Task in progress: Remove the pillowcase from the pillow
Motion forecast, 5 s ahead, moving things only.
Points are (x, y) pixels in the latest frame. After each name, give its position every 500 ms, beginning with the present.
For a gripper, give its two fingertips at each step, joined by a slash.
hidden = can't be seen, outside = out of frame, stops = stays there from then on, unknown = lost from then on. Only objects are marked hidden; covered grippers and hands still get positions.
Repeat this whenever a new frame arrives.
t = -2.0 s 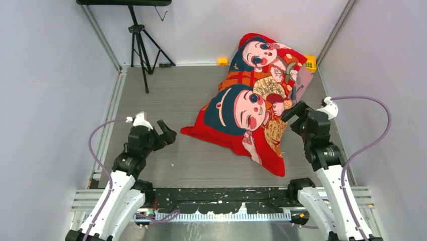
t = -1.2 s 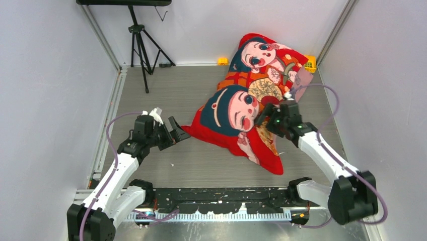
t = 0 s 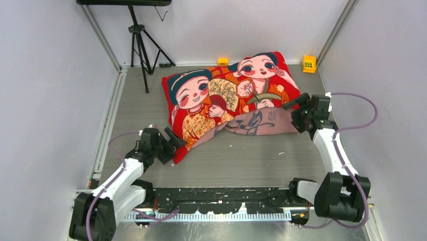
red printed pillowcase: (229, 99) (229, 99) (232, 93) (211, 100) (199, 107) (200, 107) (200, 107) (200, 108) (186, 108) stops
white pillow: hidden hidden (234, 94) (220, 105) (208, 113) (209, 113) (209, 113) (209, 114) (200, 120) stops
robot's left gripper: (175, 155)/(186, 142) (183, 141)/(183, 140) (163, 101)/(163, 101) (140, 88)/(141, 88) (149, 99)/(162, 91) (207, 119)/(219, 125) (234, 127)/(246, 140) (226, 126)/(227, 126) (184, 116)/(184, 116) (170, 113)/(186, 113) (208, 104)/(225, 116)
robot's right gripper: (282, 106)/(291, 121) (285, 102)/(285, 102) (299, 71)/(299, 71) (232, 106)/(232, 106) (218, 113)/(235, 114) (268, 108)/(287, 114) (271, 116)/(289, 123) (267, 124)/(284, 130) (247, 133)/(261, 137) (245, 133)/(259, 135) (248, 131)/(262, 135)

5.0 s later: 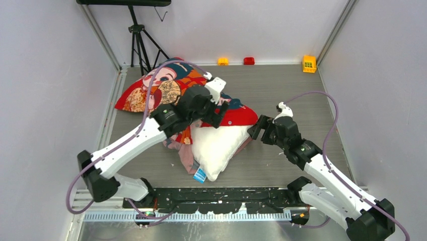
white pillow: (198, 122) (198, 122) (198, 122) (198, 122) (198, 120) (197, 120) (201, 123) (202, 117) (203, 114) stops
robot's left gripper: (206, 105)/(223, 116) (217, 109)/(231, 119) (223, 139)/(239, 156) (217, 138)/(232, 154) (217, 142)/(218, 142) (216, 143)/(216, 143) (223, 150)/(224, 150) (222, 135)/(223, 135) (225, 129)/(226, 129) (228, 128)/(228, 128) (218, 120)/(228, 124)
robot's right gripper: (248, 130)/(263, 134) (249, 126)/(262, 132) (249, 119)/(262, 125) (248, 118)/(260, 125) (249, 110)/(258, 119) (238, 100)/(246, 109) (233, 97)/(241, 107) (259, 91)/(272, 103) (256, 97)/(265, 111) (231, 112)/(241, 126) (236, 121)/(237, 122)

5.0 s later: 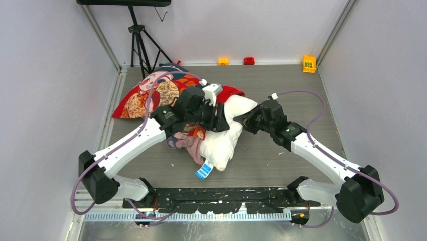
red printed pillowcase: (176, 105) (177, 107) (177, 107) (189, 106) (189, 102) (188, 101) (188, 100) (188, 93) (193, 89) (199, 87) (183, 82)
white pillow: (200, 114) (203, 116) (203, 116) (220, 120) (225, 107) (225, 103) (224, 102) (222, 98) (231, 94) (234, 90) (213, 91)
robot's left gripper: (221, 124)/(229, 127) (193, 109)/(211, 115) (200, 122)/(209, 124) (177, 118)/(177, 118) (183, 117)/(193, 114) (209, 145)/(220, 145) (212, 147)/(227, 144) (204, 127)/(208, 125) (186, 127)/(189, 125) (177, 114)/(190, 108) (206, 114)/(225, 123)
robot's right gripper: (235, 120)/(236, 120) (239, 123)/(239, 124) (238, 123)/(239, 124) (261, 117)/(262, 118) (264, 101)/(264, 103) (263, 88)/(263, 90) (262, 87)/(263, 88) (262, 90)/(262, 91) (272, 79)/(272, 81) (270, 74)/(270, 75) (242, 79)/(242, 81)

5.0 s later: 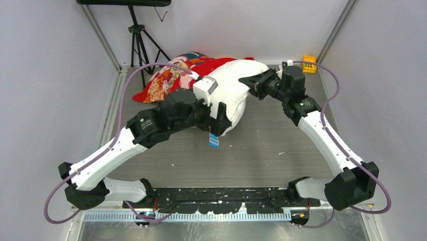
red printed pillowcase: (183, 82) (179, 82) (180, 83) (177, 83) (177, 86) (176, 92) (173, 95) (175, 95) (177, 95) (176, 96) (180, 96)
white pillow: (213, 91) (210, 97) (206, 102) (195, 101) (191, 103) (185, 107) (176, 109) (179, 109) (181, 109) (181, 112) (186, 114)
robot's left gripper: (211, 112)/(231, 123) (213, 107)/(235, 121) (213, 114)/(217, 117) (186, 113)/(187, 113) (176, 113)/(178, 113) (174, 112)/(176, 113) (154, 111)/(156, 112) (158, 111)/(159, 112) (159, 111)/(161, 112) (160, 113)/(161, 113) (165, 114)/(166, 115)
robot's right gripper: (239, 81)/(239, 83) (232, 93)/(233, 94) (233, 98)/(237, 103) (260, 94)/(277, 102) (234, 114)/(247, 114) (222, 107)/(230, 108) (218, 100)/(224, 102) (225, 99)/(234, 103) (223, 99)/(233, 99) (214, 98)/(225, 100) (228, 98)/(240, 103)

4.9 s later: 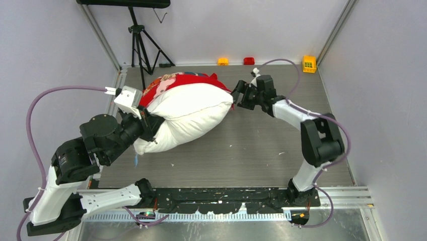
red printed pillowcase: (180, 97) (176, 95) (179, 100) (190, 105) (189, 106) (188, 106) (184, 105) (185, 109) (187, 113) stops
white pillow: (184, 114) (205, 111) (226, 133) (227, 136) (226, 136) (225, 136) (224, 132) (229, 128) (234, 128) stops
robot's left gripper: (163, 114)/(164, 115) (198, 113)/(199, 114) (229, 121)/(245, 130) (181, 95)/(203, 102) (188, 108)/(207, 117) (196, 116)/(214, 124) (175, 114)/(181, 112) (165, 115)/(172, 112) (142, 114)/(159, 102) (152, 121)/(166, 106) (156, 132)/(162, 114)
robot's right gripper: (226, 99)/(238, 104) (270, 84)/(285, 96) (288, 88)/(305, 101) (244, 105)/(261, 107) (226, 138)/(244, 131) (235, 138)/(243, 137) (257, 126)/(258, 126) (266, 124)/(266, 124) (261, 119)/(280, 123) (255, 126)/(274, 130) (253, 132)/(266, 135)

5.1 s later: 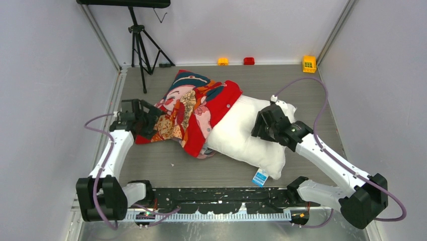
red printed pillowcase: (188, 113) (189, 113) (191, 113) (184, 114) (190, 128) (193, 135) (193, 136) (191, 136) (186, 137) (167, 140) (159, 139)
white pillow: (235, 129) (235, 129) (236, 127) (232, 120) (244, 126) (249, 129) (248, 128) (246, 128) (244, 128) (235, 128) (232, 130)
robot's left gripper: (157, 131)/(165, 113) (159, 138)/(159, 119) (153, 122)/(153, 121) (137, 118)/(137, 117) (117, 128)/(117, 127) (120, 119)/(126, 100) (175, 106)/(192, 100) (215, 111)/(234, 118) (199, 112)/(200, 112) (161, 114)/(161, 114) (164, 112)/(164, 111)
robot's right gripper: (253, 132)/(265, 135) (253, 132)/(266, 135) (263, 128)/(263, 128) (274, 105)/(274, 105) (312, 111)/(312, 111) (299, 110)/(299, 111) (295, 108)/(295, 108) (292, 109)/(292, 109) (295, 112)/(296, 113) (295, 117)/(296, 118) (257, 97)/(274, 102)

